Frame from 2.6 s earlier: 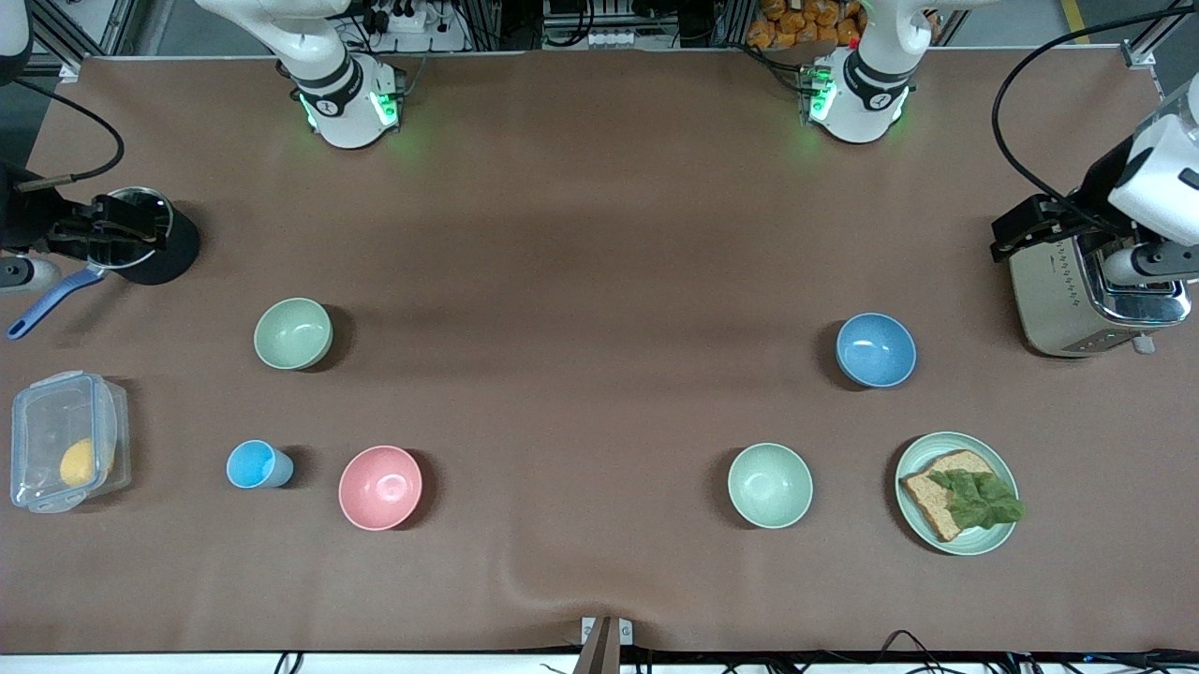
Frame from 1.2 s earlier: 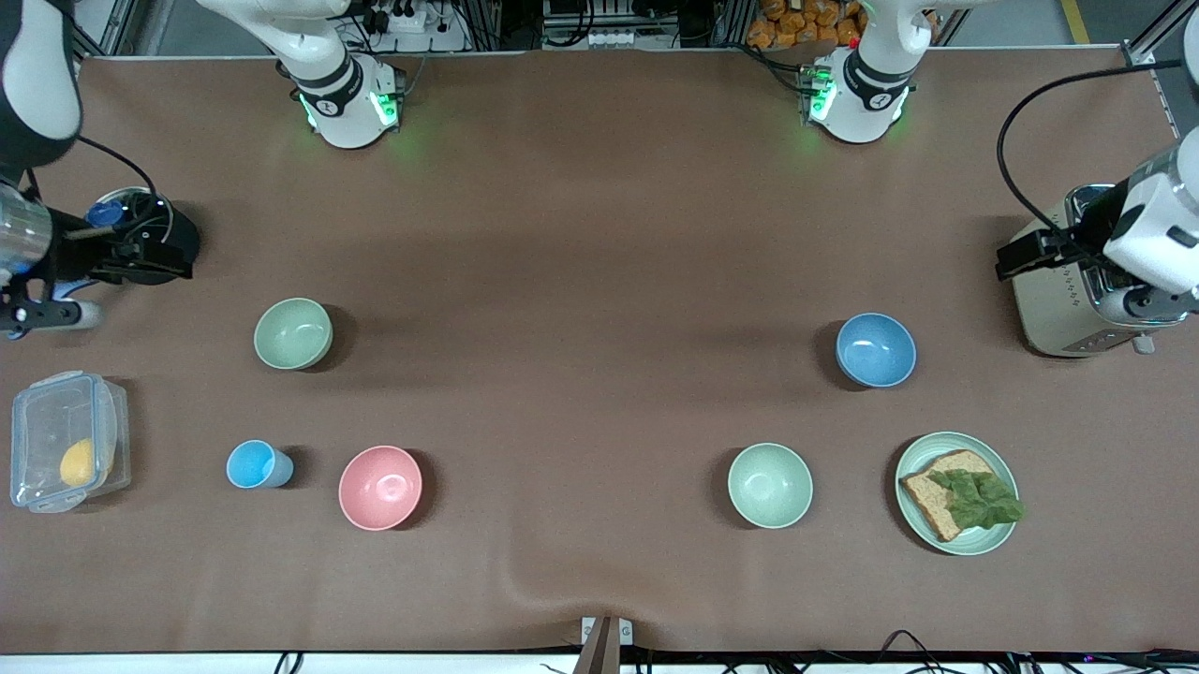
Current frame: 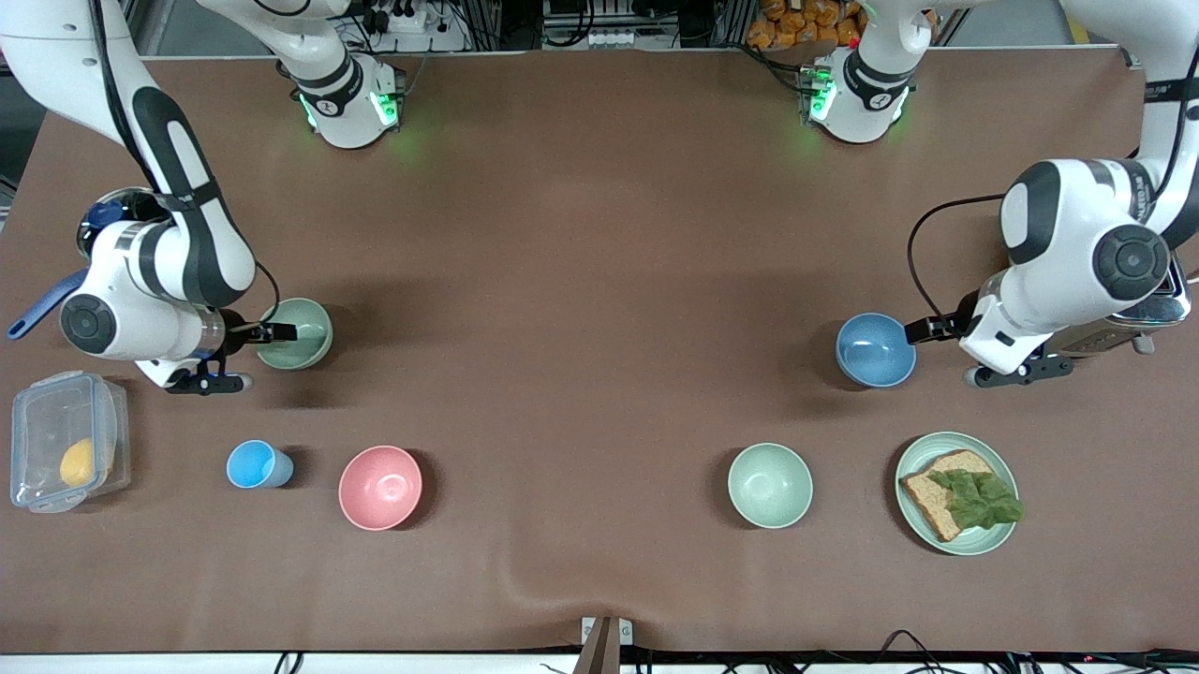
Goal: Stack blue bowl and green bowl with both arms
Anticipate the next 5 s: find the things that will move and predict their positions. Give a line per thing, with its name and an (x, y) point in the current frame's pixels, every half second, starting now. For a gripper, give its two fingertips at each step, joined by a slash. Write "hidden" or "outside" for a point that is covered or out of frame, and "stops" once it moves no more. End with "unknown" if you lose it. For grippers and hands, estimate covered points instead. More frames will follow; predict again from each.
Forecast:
green bowl: (292, 333) (298, 333) (301, 330) (321, 330) (402, 332) (514, 337) (568, 348) (580, 355) (593, 363) stops
blue bowl: (875, 350) (875, 350) (875, 350) (875, 350) (873, 353) (871, 360) (874, 365) (882, 369) (889, 373) (861, 364) (813, 348)
robot's left gripper: (912, 340)/(967, 331) (907, 350)/(958, 339) (897, 358)/(938, 349) (892, 357)/(926, 349) (897, 356)/(912, 352) (903, 356)/(906, 355) (905, 362)/(907, 361) (917, 372)/(920, 372) (928, 370)/(931, 369) (904, 366)/(907, 365) (867, 343)/(870, 342)
robot's right gripper: (246, 336)/(293, 335) (263, 330)/(300, 330) (281, 329)/(286, 329) (265, 333)/(268, 332) (373, 336)/(376, 336) (497, 329)/(500, 329) (543, 341)/(546, 342) (580, 343)/(589, 348) (562, 340)/(591, 370) (519, 365)/(541, 409) (518, 392)/(536, 435)

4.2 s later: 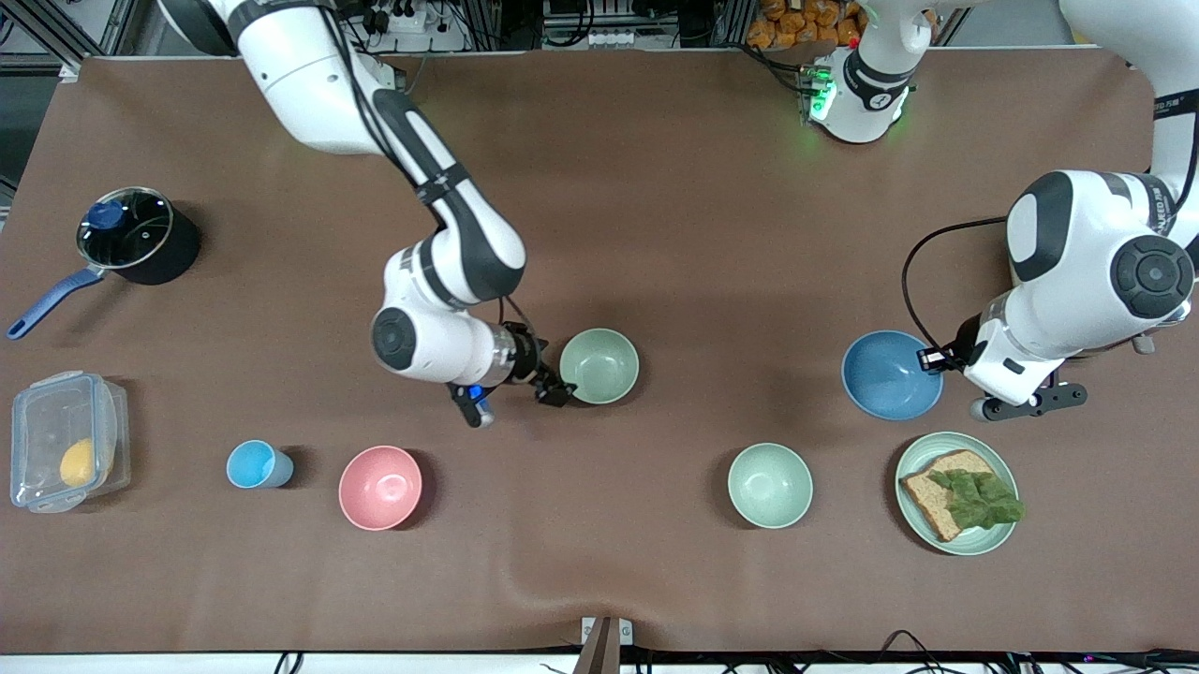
blue bowl: (892, 374) (844, 358) (796, 342) (744, 331) (675, 341) (627, 348) (614, 352) (601, 356) (598, 360) stops
robot's left gripper: (930, 369)/(933, 368) (878, 351)/(881, 351) (848, 337)/(851, 337) (783, 325)/(786, 324) (706, 332)/(709, 331) (648, 335)/(651, 334) (629, 336)/(632, 335) (627, 340)/(629, 339) (628, 346)/(631, 345) stops
robot's right gripper: (548, 346)/(575, 386) (515, 379)/(535, 423) (519, 395)/(537, 439) (542, 390)/(561, 432) (538, 380)/(558, 422) (545, 368)/(562, 411) stops

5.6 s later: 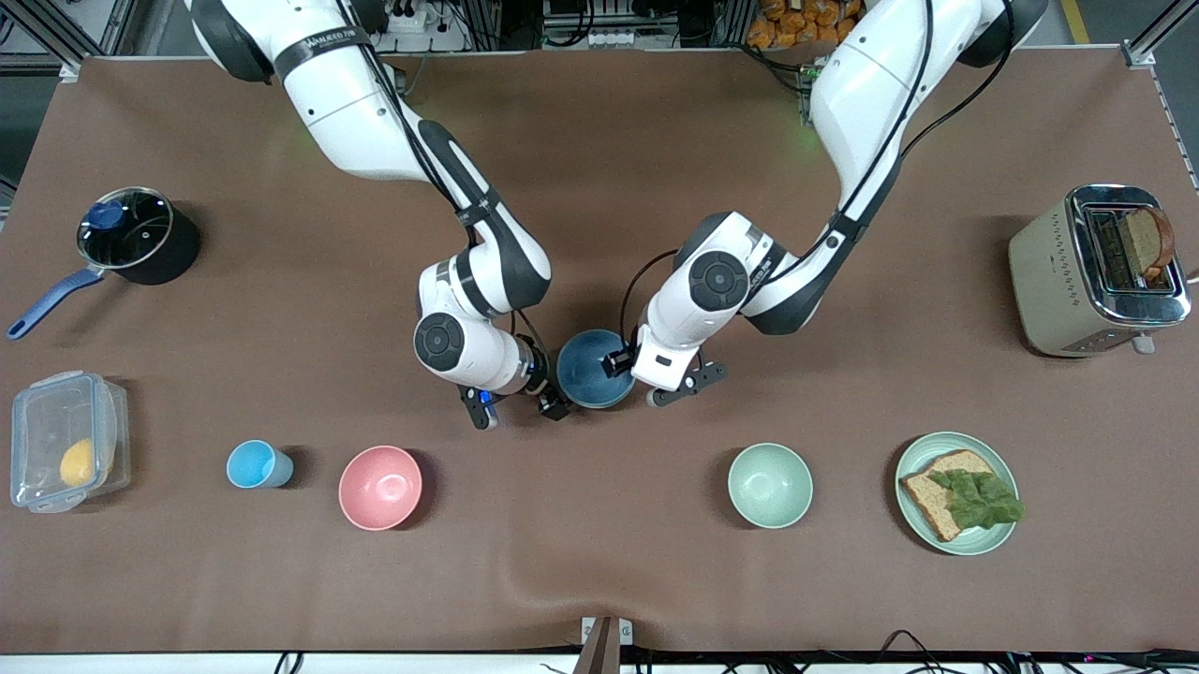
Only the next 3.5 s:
robot's left gripper: (614, 372)/(647, 357) (675, 376)/(725, 352) (859, 321)/(931, 308) (960, 246)/(1043, 240) (970, 233)/(1052, 226) stops
robot's right gripper: (546, 362)/(568, 403) (513, 358)/(541, 395) (433, 364)/(472, 396) (288, 358)/(337, 373) (193, 313)/(255, 320) (131, 280)/(196, 283) (126, 261)/(192, 264) unknown

